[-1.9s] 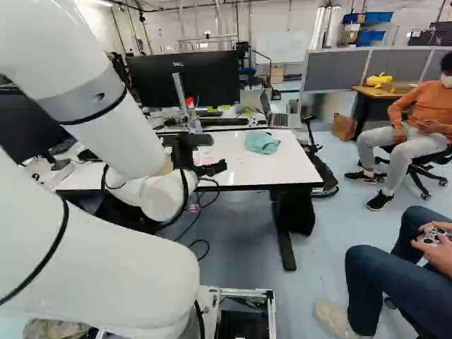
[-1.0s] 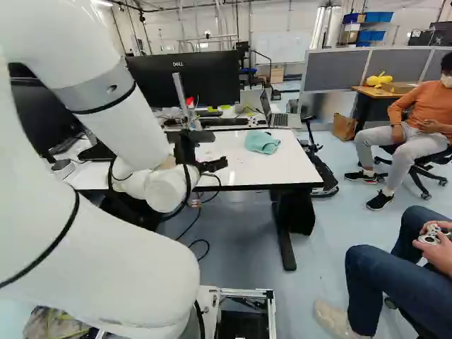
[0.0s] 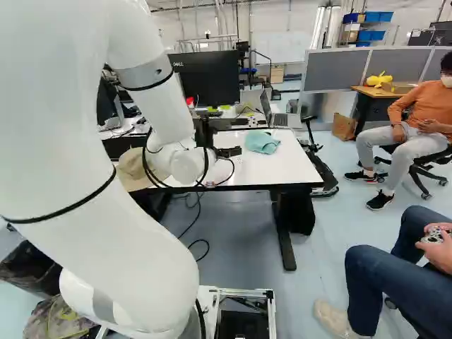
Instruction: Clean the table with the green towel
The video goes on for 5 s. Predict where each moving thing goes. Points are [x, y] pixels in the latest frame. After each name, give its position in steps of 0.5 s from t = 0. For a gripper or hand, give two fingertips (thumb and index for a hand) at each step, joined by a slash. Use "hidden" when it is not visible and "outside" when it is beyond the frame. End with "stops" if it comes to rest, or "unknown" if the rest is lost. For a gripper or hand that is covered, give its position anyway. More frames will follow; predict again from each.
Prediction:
robot's right gripper: [211, 148]/[240, 149] [221, 139]/[248, 141] [230, 134]/[257, 136] [238, 132]/[265, 135] [246, 134]/[272, 137] [249, 135]/[274, 138] [251, 137]/[275, 140] [254, 140]/[276, 143] [254, 142]/[276, 145] [254, 141]/[277, 144] [259, 142]/[272, 144]

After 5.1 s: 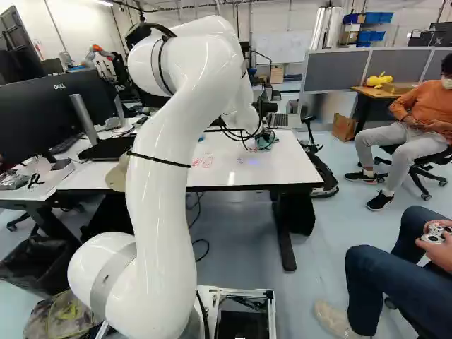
green towel: [263, 141] [263, 139] [258, 135] [251, 133] [246, 137] [247, 141] [248, 146] [246, 148] [246, 151] stops
hand on the left: [445, 234]/[417, 241] [447, 235]/[420, 240] [447, 235]/[416, 241] [444, 237]/[413, 243] [444, 240]/[412, 249] [444, 241]/[412, 249] [441, 240]/[412, 249] [438, 239]/[411, 250] [436, 238]/[409, 246] [436, 240]/[409, 248] [436, 242]/[409, 250]
hand on the right: [440, 223]/[425, 228] [441, 225]/[428, 227] [439, 225]/[423, 227] [436, 227]/[421, 229] [432, 228]/[415, 234] [432, 229]/[414, 234] [432, 229]/[414, 234] [432, 230]/[413, 234] [432, 230]/[413, 234] [431, 230]/[412, 236] [430, 231]/[411, 238]
robot's right gripper: [261, 143]/[271, 144] [262, 140]/[267, 140] [254, 135]/[259, 135] [250, 136]/[255, 137] [243, 139]/[249, 140] [244, 142]/[249, 142] [245, 145]/[251, 146] [244, 150]/[249, 150] [243, 152]/[248, 153] [242, 157]/[247, 158] [242, 158]/[247, 159]

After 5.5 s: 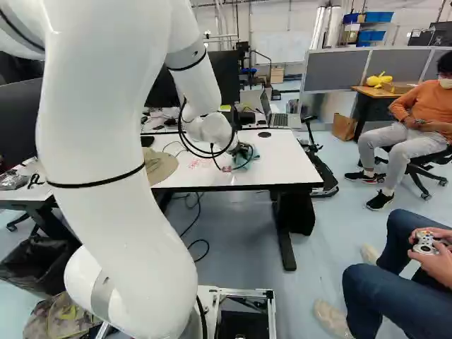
green towel: [246, 155] [246, 155] [246, 155] [243, 153] [233, 154] [239, 156] [245, 159] [248, 156] [240, 154] [234, 156] [242, 157]
hand on the left: [436, 244]/[409, 252] [429, 255]/[404, 263] [427, 254]/[404, 263] [434, 243]/[408, 246] [443, 238]/[410, 242] [440, 236]/[411, 241] [438, 234]/[412, 240] [436, 234]/[412, 239] [439, 234]/[412, 238] stops
hand on the right: [429, 232]/[410, 239] [422, 242]/[403, 248] [422, 242]/[403, 246] [429, 230]/[410, 237] [432, 225]/[415, 232] [433, 225]/[417, 231] stops
robot's right gripper: [241, 159]/[247, 160] [241, 160]/[247, 160] [241, 159]/[247, 160] [238, 156]/[244, 156] [230, 157]/[235, 158] [231, 162]/[236, 163] [239, 164]/[245, 165] [244, 160]/[250, 161] [237, 157]/[242, 158] [230, 160]/[236, 161] [238, 161]/[244, 162]

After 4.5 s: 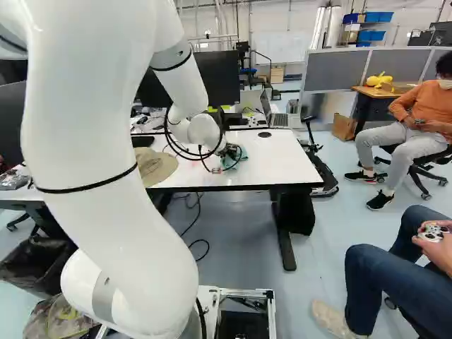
green towel: [234, 156] [242, 157] [244, 156] [242, 151] [239, 152] [228, 159] [224, 158] [223, 151] [222, 144] [219, 138] [212, 139]
hand on the left: [444, 234]/[412, 239] [441, 233]/[412, 239] [434, 239]/[407, 245] [421, 242]/[396, 249] [422, 239]/[393, 244] [426, 234]/[396, 239] [422, 232]/[397, 237] [421, 233]/[397, 239] [419, 235]/[396, 242] stops
hand on the right: [436, 224]/[420, 230] [435, 224]/[418, 230] [431, 229]/[413, 232] [420, 232]/[399, 234] [417, 228]/[395, 231] [420, 224]/[401, 227] [420, 221]/[398, 224] [419, 222]/[398, 226] [418, 223]/[398, 227] stops
robot's right gripper: [230, 160]/[236, 161] [238, 161]/[244, 162] [241, 159]/[246, 160] [238, 153]/[244, 153] [235, 154]/[241, 155] [225, 161]/[231, 162] [221, 159]/[227, 161] [223, 149]/[230, 150] [223, 139]/[229, 140] [216, 139]/[222, 140] [208, 140]/[214, 140]

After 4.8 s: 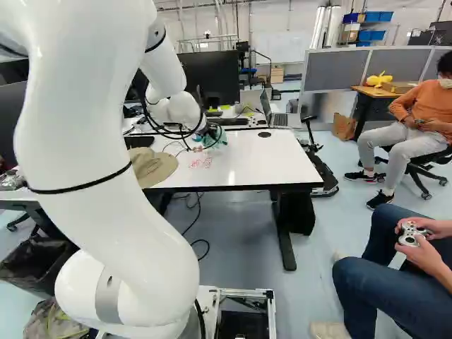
green towel: [215, 138] [208, 141] [210, 146] [211, 148] [211, 149] [211, 150] [211, 150] [211, 150] [212, 148] [207, 147] [201, 150]
hand on the left: [417, 237]/[395, 245] [420, 235]/[395, 245] [419, 235]/[395, 244] [418, 235]/[392, 241] [418, 235]/[392, 240] stops
robot's right gripper: [212, 139]/[217, 139] [206, 141]/[211, 141] [208, 147]/[213, 147] [208, 149]/[213, 149] [208, 152]/[213, 152] [208, 153]/[213, 154] [207, 155]/[213, 155] [207, 154]/[213, 154] [209, 152]/[214, 152] [204, 150]/[209, 151] [197, 154]/[202, 154]

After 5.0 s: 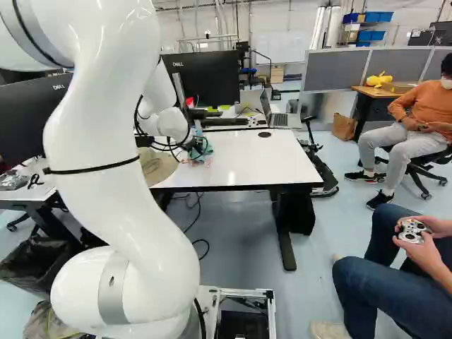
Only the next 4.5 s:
green towel: [201, 150] [196, 155] [195, 159] [194, 162] [204, 162] [213, 159] [218, 155] [214, 152] [206, 152] [198, 154]
hand on the left: [424, 233]/[393, 237] [423, 234]/[393, 237] [423, 233]/[393, 239] [424, 232]/[393, 241] [424, 231]/[393, 241] [420, 231]/[394, 239] [419, 231]/[395, 235] [422, 228]/[397, 231] stops
hand on the right: [415, 218]/[396, 228] [415, 218]/[396, 228] [417, 221]/[396, 228] [420, 223]/[396, 229] [420, 223]/[396, 229] [419, 221]/[397, 227] [418, 218]/[399, 225] [419, 215]/[401, 222] stops
robot's right gripper: [197, 154]/[202, 154] [191, 158]/[197, 158] [185, 163]/[191, 163] [191, 166]/[197, 166] [201, 166]/[207, 166] [211, 164]/[217, 165] [215, 159]/[221, 159] [211, 155]/[216, 155] [202, 154]/[208, 154] [194, 157]/[199, 157]

